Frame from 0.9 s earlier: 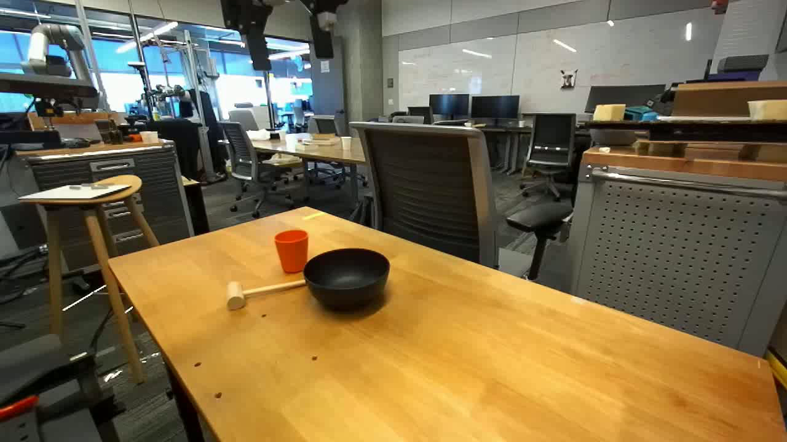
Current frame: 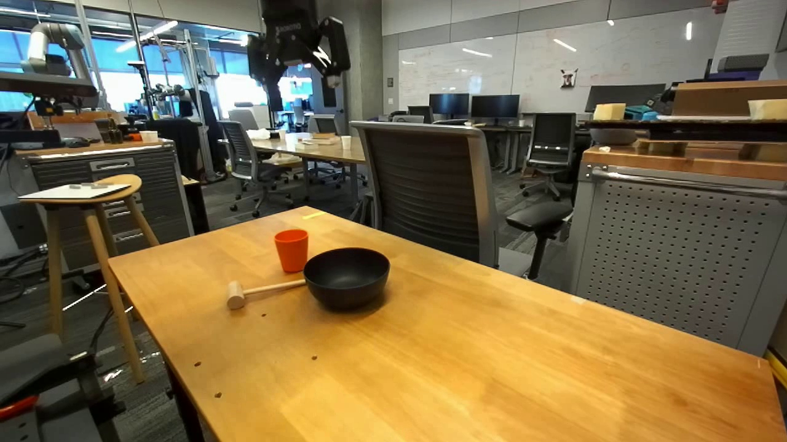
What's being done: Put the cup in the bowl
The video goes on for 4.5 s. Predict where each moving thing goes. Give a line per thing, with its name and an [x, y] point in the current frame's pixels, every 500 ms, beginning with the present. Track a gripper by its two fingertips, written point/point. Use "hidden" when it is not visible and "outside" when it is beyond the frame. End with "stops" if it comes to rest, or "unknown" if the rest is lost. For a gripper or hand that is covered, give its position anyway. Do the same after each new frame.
orange cup: [291, 250] [291, 250] [291, 250] [291, 250] [291, 250] [292, 248] [325, 224] [352, 223] [347, 257] [343, 273]
gripper: [331, 106]/[281, 112] [346, 166]/[305, 165] [340, 219]/[303, 213] [324, 235]/[288, 227] [320, 255]/[294, 248] [309, 249]/[305, 248] [342, 216]/[340, 216] [375, 213]/[373, 212] [361, 258]/[359, 258] [377, 256]/[358, 252]

